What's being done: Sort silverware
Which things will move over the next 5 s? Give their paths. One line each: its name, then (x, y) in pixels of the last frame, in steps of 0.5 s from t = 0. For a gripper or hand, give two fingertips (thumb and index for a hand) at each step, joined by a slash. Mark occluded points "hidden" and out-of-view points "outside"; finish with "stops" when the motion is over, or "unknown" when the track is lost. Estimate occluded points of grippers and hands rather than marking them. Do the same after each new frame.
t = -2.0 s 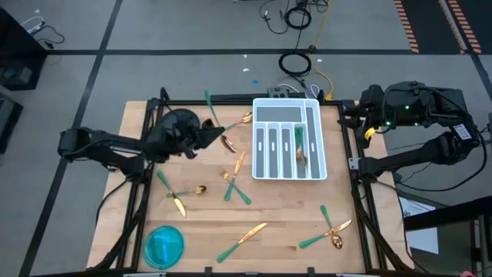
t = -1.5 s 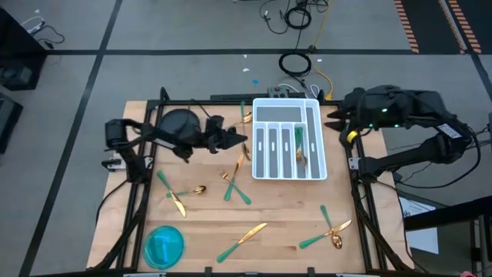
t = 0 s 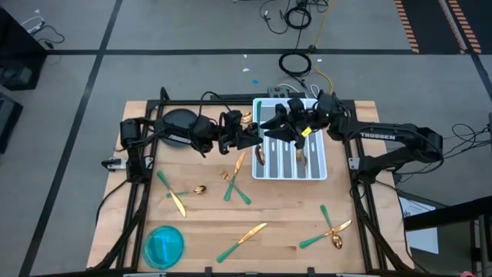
gold spoon with green handle: (259, 134) (260, 135) (260, 135) (260, 134) (262, 131) (266, 127) (274, 133) (275, 138) (281, 142) (275, 144) (272, 147)
robot's left gripper: (263, 141)/(262, 142) (264, 143)/(263, 144) (264, 144)/(263, 145) (264, 143)/(263, 143) (265, 141)/(260, 144) (261, 130)/(257, 131) (259, 127)/(257, 127) (245, 116)/(242, 117) (222, 109)/(219, 111) stops
robot's right gripper: (265, 132)/(261, 126) (263, 134)/(259, 128) (259, 136)/(255, 131) (256, 137)/(256, 137) (256, 131)/(256, 131) (259, 130)/(259, 130) (269, 134)/(269, 134) (270, 138)/(270, 138) (278, 142)/(278, 142) (270, 144)/(270, 144) (266, 148)/(266, 148)

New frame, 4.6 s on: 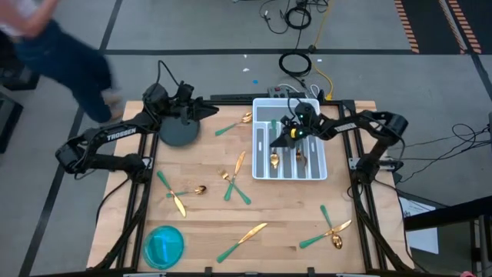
gold spoon with green handle: (274, 145) (272, 148) (272, 150) (273, 152) (274, 152) (281, 152) (288, 152) stops
white cutlery tray: (289, 139) (289, 139) (289, 139) (290, 139) (293, 139) (299, 139) (304, 139) stops
passer-by's hand: outside (169, 42)/(164, 48) (162, 28)/(156, 32) outside outside outside outside outside outside outside outside
robot's left gripper: (219, 110)/(217, 112) (219, 110)/(217, 112) (219, 110)/(217, 112) (219, 110)/(217, 112) (219, 111)/(217, 113) (219, 111)/(217, 113) (219, 112)/(217, 114) (221, 113)/(221, 114) (225, 114)/(229, 116) (231, 116)/(235, 120) (230, 118)/(234, 121)
robot's right gripper: (268, 146)/(268, 146) (267, 148)/(267, 148) (267, 149)/(267, 149) (267, 149)/(268, 148) (268, 143)/(270, 141) (273, 138)/(276, 136) (282, 133)/(285, 129) (286, 123)/(290, 118) (302, 103)/(306, 97) (310, 111)/(314, 105) (308, 114)/(312, 108)

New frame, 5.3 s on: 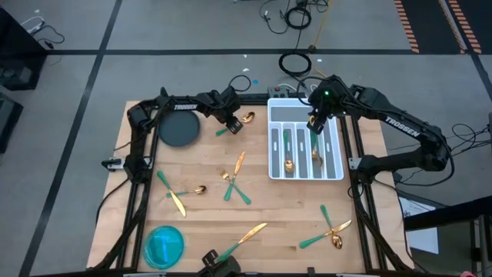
gold spoon with green handle: (236, 124) (237, 125) (237, 125) (242, 125) (247, 125) (257, 127) (268, 127) (279, 130) (286, 142) stops
robot's left gripper: (231, 121)/(235, 125) (239, 114)/(242, 118) (237, 118)/(240, 121) (236, 127)/(236, 127) (234, 129)/(234, 129) (256, 130)/(256, 130) (276, 128)/(276, 128) (278, 130)/(278, 130) (286, 141)/(286, 141) (291, 145)/(290, 145) (285, 144)/(285, 144)
robot's right gripper: (308, 114)/(312, 108) (308, 115)/(311, 109) (308, 115)/(311, 109) (309, 116)/(313, 110) (315, 111)/(318, 105) (330, 102)/(335, 96) (331, 102)/(337, 96) (331, 102)/(337, 97) (330, 105)/(335, 100) stops

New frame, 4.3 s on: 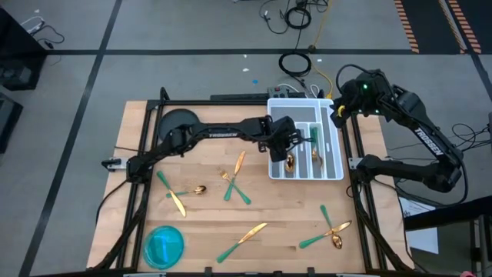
robot's right gripper: (330, 107)/(335, 101) (331, 108)/(336, 102) (331, 108)/(336, 102) (331, 108)/(336, 102) (329, 110)/(333, 105) (327, 114)/(332, 108) (319, 127)/(323, 121) stops

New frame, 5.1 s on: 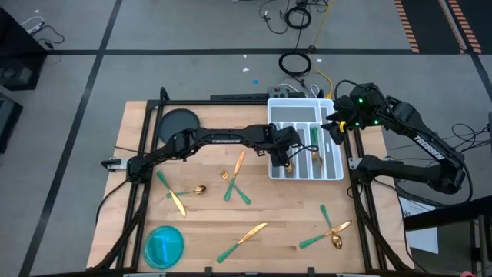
gold spoon with green handle: (331, 228) (331, 228) (331, 228) (331, 228) (331, 228) (331, 228) (331, 228) (332, 228) (324, 223) (308, 198) (306, 173)
robot's left gripper: (285, 145)/(283, 146) (288, 145)/(282, 148) (258, 124)/(258, 132) (225, 155)/(226, 163) (225, 159)/(227, 166) (224, 158)/(226, 166) (224, 157)/(226, 165) (223, 154)/(225, 161) (224, 151)/(226, 159) (228, 144)/(231, 151) (230, 142)/(232, 149)
robot's right gripper: (321, 126)/(325, 119) (321, 126)/(325, 119) (325, 123)/(330, 117) (329, 151)/(334, 145) (314, 186)/(320, 182) (324, 221)/(333, 217) (326, 227)/(334, 223) (329, 228)/(332, 226) (327, 229)/(327, 229) (300, 191)/(300, 191) (305, 168)/(305, 168)

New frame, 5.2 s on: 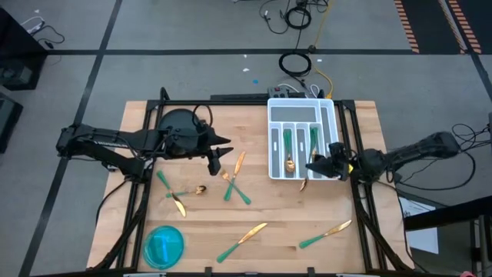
gold spoon with green handle: (309, 167) (299, 152) (298, 147) (296, 145) (281, 144) (281, 144) (281, 143) (281, 144) (281, 137) (280, 129) (283, 136)
robot's left gripper: (231, 140)/(233, 147) (237, 134)/(240, 140) (271, 130)/(271, 133) (282, 128)/(278, 128) (288, 132)/(285, 133) (286, 138)/(282, 139) (286, 139)/(281, 140) (284, 141)/(284, 141) (284, 133)/(284, 133) (283, 121)/(283, 121) (286, 133)/(286, 133)
robot's right gripper: (307, 166)/(307, 166) (297, 148)/(297, 148) (298, 142)/(298, 142) (295, 143)/(295, 143) (280, 142)/(280, 142) (280, 140)/(280, 140) (280, 141)/(280, 141) (281, 142)/(281, 142) (279, 143)/(277, 142) (281, 132)/(280, 131) (303, 135)/(304, 133)

